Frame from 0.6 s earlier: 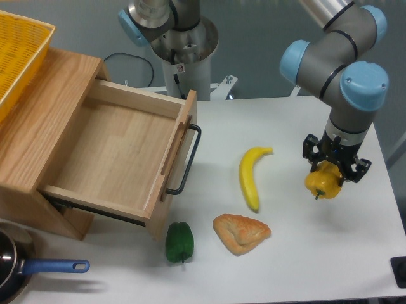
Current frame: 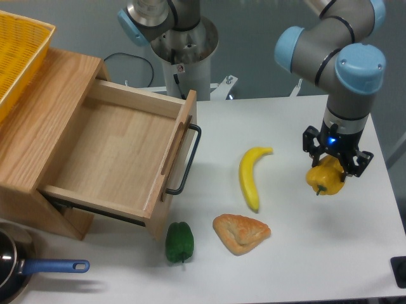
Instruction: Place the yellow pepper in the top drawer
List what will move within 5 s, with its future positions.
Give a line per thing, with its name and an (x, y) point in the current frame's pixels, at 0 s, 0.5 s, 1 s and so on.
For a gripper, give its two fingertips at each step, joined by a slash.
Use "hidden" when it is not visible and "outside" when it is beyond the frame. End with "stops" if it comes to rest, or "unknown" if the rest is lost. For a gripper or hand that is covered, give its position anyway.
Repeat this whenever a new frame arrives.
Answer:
yellow bell pepper: (325, 175) (306, 158) (286, 141) (261, 127) (216, 121) (172, 115) (145, 124) (125, 133) (120, 141) (122, 146) (126, 150)
gripper: (337, 177)/(319, 168) (333, 162)/(312, 155) (325, 145)/(301, 142) (272, 121)/(248, 118) (222, 113)/(199, 109) (186, 112)/(163, 108) (156, 121)/(135, 114) (135, 134)/(115, 126) (132, 142)/(112, 134) (135, 146)/(116, 138) (137, 151)/(118, 143)

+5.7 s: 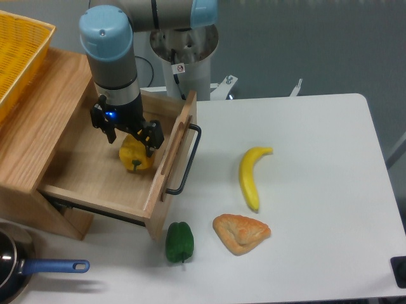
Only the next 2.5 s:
gripper: (149, 154)/(115, 142) (147, 149)/(112, 137) (147, 141)/(109, 130) (174, 140)/(133, 132) (220, 142)/(177, 138) (259, 150)/(216, 146)

